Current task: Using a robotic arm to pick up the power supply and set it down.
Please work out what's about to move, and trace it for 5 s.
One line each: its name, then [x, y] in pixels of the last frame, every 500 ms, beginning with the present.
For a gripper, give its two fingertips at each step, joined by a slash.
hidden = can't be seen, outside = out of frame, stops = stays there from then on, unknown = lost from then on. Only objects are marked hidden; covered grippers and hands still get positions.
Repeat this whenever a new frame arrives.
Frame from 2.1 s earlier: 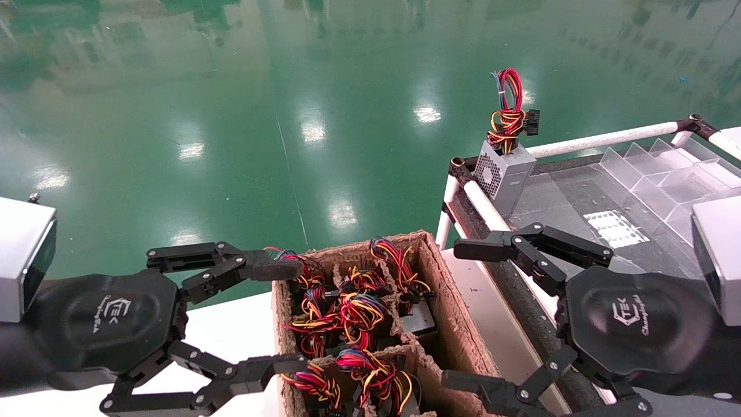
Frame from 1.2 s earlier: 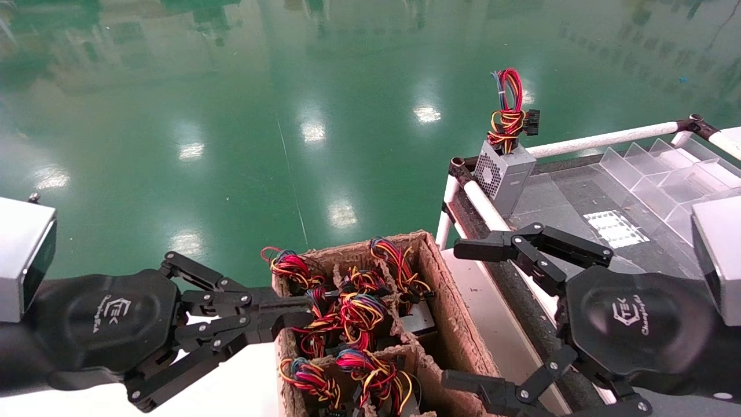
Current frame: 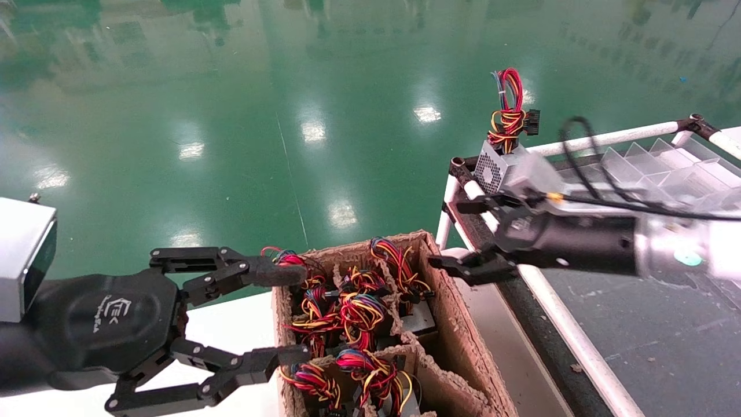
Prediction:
grey power supply with coloured cables: [410, 308] [410, 308] [410, 308] [410, 308] [410, 308] [409, 303] [411, 280] [419, 213] [465, 117] [567, 16] [647, 39]
robot's left gripper: [258, 318]/[262, 280] [244, 343]/[253, 261] [233, 356]/[247, 253] stops
robot's right gripper: [434, 255]/[454, 215] [398, 248]/[417, 211] [393, 255]/[409, 219] [395, 256]/[405, 231] [388, 254]/[392, 243] [387, 245]/[388, 242] [395, 204]/[397, 201] [414, 112]/[416, 109] outside outside outside

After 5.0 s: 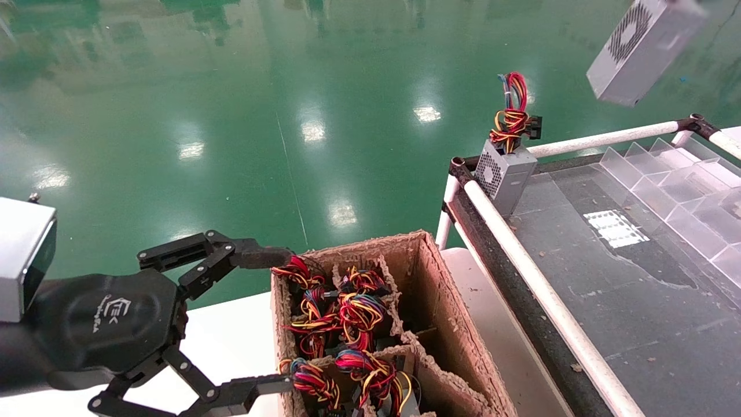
grey power supply with coloured cables: [647, 39] [617, 110] [582, 154] [541, 160] [533, 155] stops
robot's right gripper: outside [687, 0]/outside [599, 75]/[602, 73] [558, 71]/[561, 68] [539, 71]/[542, 69] [536, 78]/[540, 75] [539, 69]/[549, 61] [547, 16]/outside [532, 23]/outside [505, 68]/[546, 34] [470, 156]/[500, 108]

